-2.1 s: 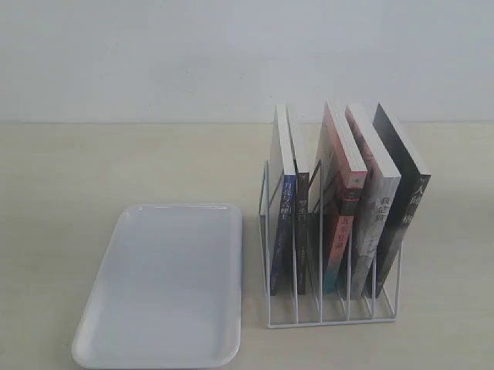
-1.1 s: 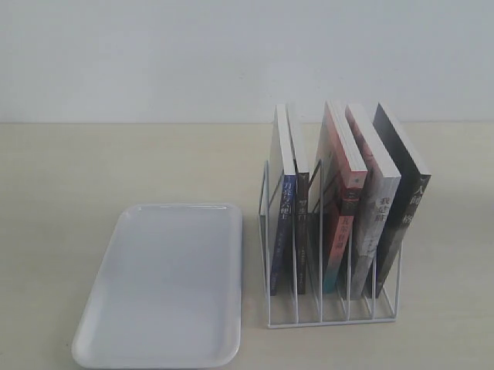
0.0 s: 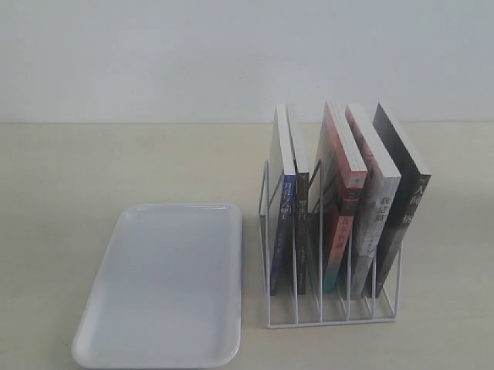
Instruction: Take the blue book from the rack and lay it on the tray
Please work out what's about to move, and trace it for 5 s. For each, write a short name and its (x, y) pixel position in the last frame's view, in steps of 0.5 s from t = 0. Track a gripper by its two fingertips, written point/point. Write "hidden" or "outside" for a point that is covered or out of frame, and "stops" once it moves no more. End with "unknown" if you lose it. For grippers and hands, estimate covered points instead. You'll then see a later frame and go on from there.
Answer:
blue book: (281, 197) (281, 197) (281, 197) (281, 197) (281, 197) (281, 197) (282, 197) (282, 197) (280, 198) (279, 198) (270, 199)
red and teal book: (338, 197) (338, 197) (338, 197) (338, 197) (338, 197) (338, 197) (338, 197) (336, 197) (332, 197) (328, 197) (321, 188)
black robot gripper: outside outside (216, 109)/(225, 103) (301, 109)/(316, 104) (318, 117)/(337, 118) (307, 107)/(360, 117) (316, 136)/(367, 141) (315, 146)/(360, 149) (318, 148)/(354, 150) (321, 151)/(349, 152) (312, 138)/(337, 139)

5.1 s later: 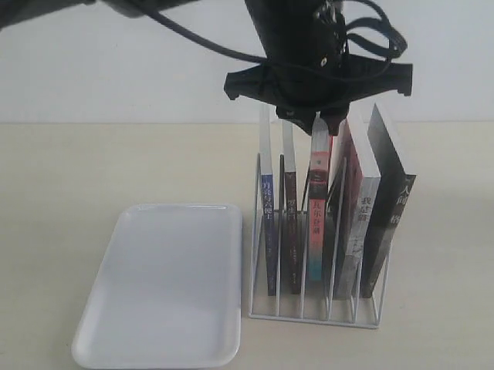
red and teal book: (320, 186) (320, 177) (320, 180) (319, 158) (318, 165) (320, 192) (321, 204) (322, 211) (328, 211) stops
black robot gripper: (310, 135)/(335, 136) (310, 123)/(335, 123) (310, 126)/(336, 126) (307, 96)/(335, 96) (308, 104)/(335, 104) (312, 135)/(337, 136) (311, 148)/(339, 149) (307, 150)/(343, 153) (319, 122)/(394, 120) (363, 127)/(443, 117) (378, 140)/(458, 129)

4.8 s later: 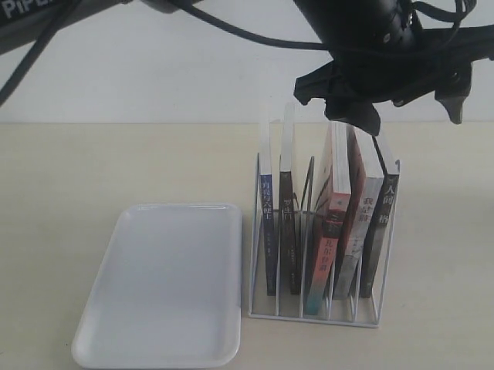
black book: (376, 199) (380, 199) (384, 199) (384, 199) (385, 199) (383, 198) (381, 196) (380, 189) (381, 183) (386, 172) (389, 159)
black robot gripper: (377, 136)/(458, 124) (379, 147)/(458, 137) (381, 159)/(458, 150) (385, 163)/(448, 157) (388, 166)/(436, 163) (392, 165)/(423, 162) (395, 161)/(413, 160) (395, 150)/(412, 149) (397, 141)/(415, 140) (403, 124)/(421, 121) (408, 107)/(427, 103)

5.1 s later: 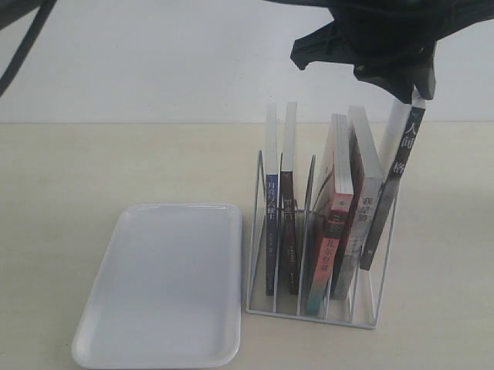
black book: (390, 156) (390, 159) (384, 209) (387, 219) stops
black robot gripper: (409, 104)/(428, 99) (408, 106)/(428, 102) (395, 100)/(443, 96) (390, 92)/(450, 87) (398, 50)/(455, 44) (362, 39)/(407, 37) (257, 84)/(294, 92) (213, 117)/(251, 127) (222, 124)/(269, 131) (230, 128)/(280, 133) (233, 128)/(282, 134)

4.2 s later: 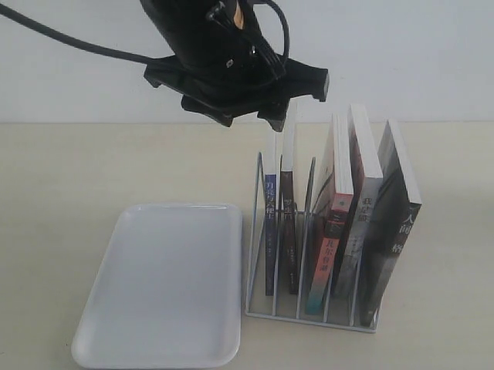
blue book: (271, 199) (271, 199) (271, 199) (271, 199) (271, 199) (271, 199) (268, 199) (267, 199) (265, 200) (265, 187) (269, 152)
thin dark brown book: (289, 197) (289, 197) (289, 197) (292, 197) (301, 198) (303, 198) stops
black robot gripper: (229, 127)/(279, 132) (232, 128)/(281, 133) (234, 129)/(283, 135) (235, 132)/(284, 139) (235, 143)/(282, 150) (235, 147)/(283, 154) (237, 152)/(279, 159) (239, 152)/(277, 158) (248, 155)/(273, 160) (250, 139)/(271, 145) (252, 99)/(276, 105)

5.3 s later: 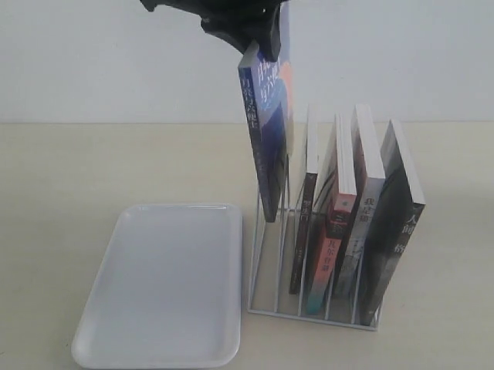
blue book: (269, 113) (264, 66) (245, 31) (191, 32) (129, 72) (105, 165) (95, 256) (113, 295) (116, 305) (129, 310) (130, 303)
white tray: (167, 283) (167, 283) (167, 283) (167, 283) (167, 283) (167, 283) (167, 283) (167, 283) (167, 283) (167, 283) (156, 291)
black robot gripper: (245, 54)/(272, 61) outside outside outside (54, 0)/(74, 6) (51, 86)/(67, 100) (54, 189)/(64, 213) (83, 239)/(82, 268) (102, 252)/(95, 277) (112, 258)/(103, 283) (113, 250)/(104, 274)

